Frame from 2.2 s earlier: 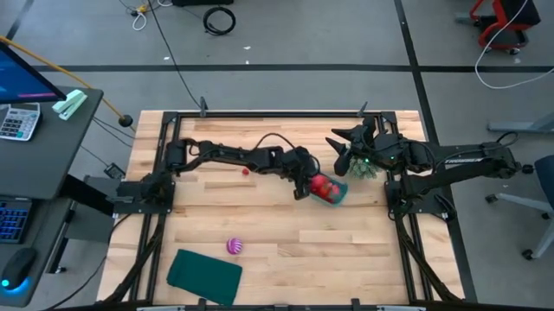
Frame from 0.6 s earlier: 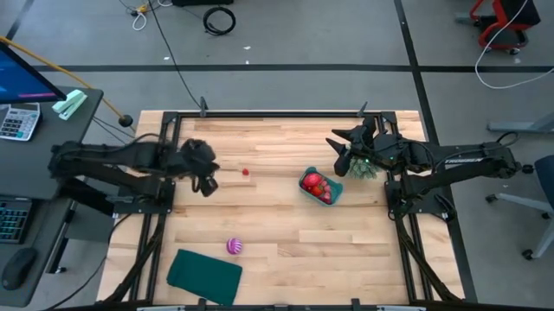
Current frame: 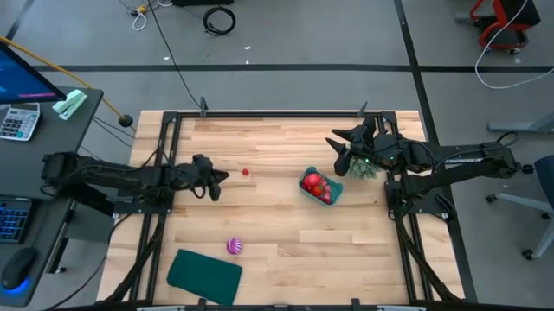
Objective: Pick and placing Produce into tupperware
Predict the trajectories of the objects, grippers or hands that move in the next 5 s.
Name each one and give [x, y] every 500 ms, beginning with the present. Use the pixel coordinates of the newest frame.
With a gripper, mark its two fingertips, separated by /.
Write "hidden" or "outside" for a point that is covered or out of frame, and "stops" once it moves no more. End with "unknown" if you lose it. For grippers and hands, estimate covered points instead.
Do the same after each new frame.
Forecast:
small red cherry: [246, 172] [246, 172] [246, 172] [246, 172] [246, 172] [247, 173] [249, 175] [256, 175] [283, 168] [313, 175] hidden
robot's left gripper: [228, 173]/[229, 175] [230, 165]/[233, 169] [230, 162]/[237, 168] [236, 164]/[243, 170] [247, 167]/[255, 175] [245, 170]/[252, 177] [246, 172]/[250, 175] [254, 173]/[257, 176] [285, 165]/[287, 169] [315, 176]/[317, 182] [319, 179]/[321, 188]

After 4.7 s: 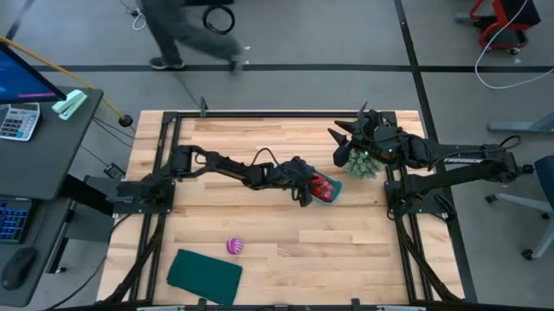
robot's left gripper: [318, 179]/[320, 185] [319, 180]/[322, 190] [311, 170]/[313, 182] [269, 181]/[270, 191] [239, 204]/[241, 212] [215, 194]/[218, 199] [220, 200]/[221, 203] [225, 204]/[227, 207] [228, 202]/[230, 205] [234, 209]/[236, 215] [239, 220]/[241, 229]

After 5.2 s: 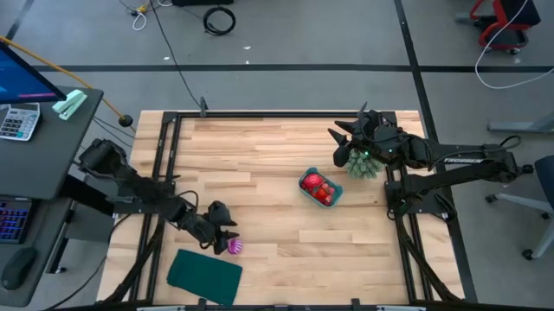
purple striped onion: [234, 246] [234, 251] [234, 250] [234, 251] [235, 250] [238, 246] [253, 228] [273, 210] [293, 198] [312, 186] [322, 185]
robot's left gripper: [237, 225]/[239, 235] [240, 231]/[242, 241] [243, 233]/[244, 242] [234, 245]/[231, 259] [235, 242]/[233, 258] [239, 240]/[236, 255] [256, 225]/[251, 238] [282, 172]/[284, 187] [319, 177]/[319, 192] stops

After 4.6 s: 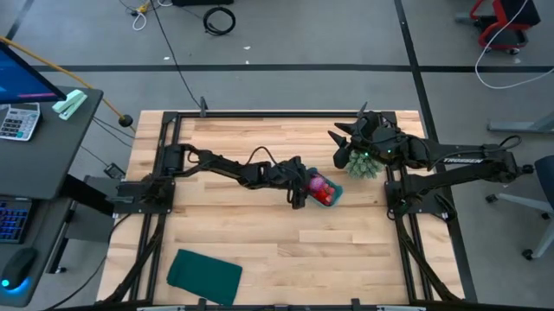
purple striped onion: [316, 184] [324, 185] stops
robot's left gripper: [315, 177]/[316, 191] [316, 174]/[318, 188] [277, 147]/[279, 161] [213, 135]/[219, 148] [162, 138]/[164, 150] [195, 165]/[194, 177] [207, 171]/[206, 181] stops
robot's right gripper: [328, 131]/[334, 124] [328, 131]/[334, 124] [328, 132]/[334, 125] [328, 126]/[334, 119] [343, 146]/[347, 138] [334, 165]/[337, 158] [337, 169]/[339, 161] [341, 175]/[341, 167] stops

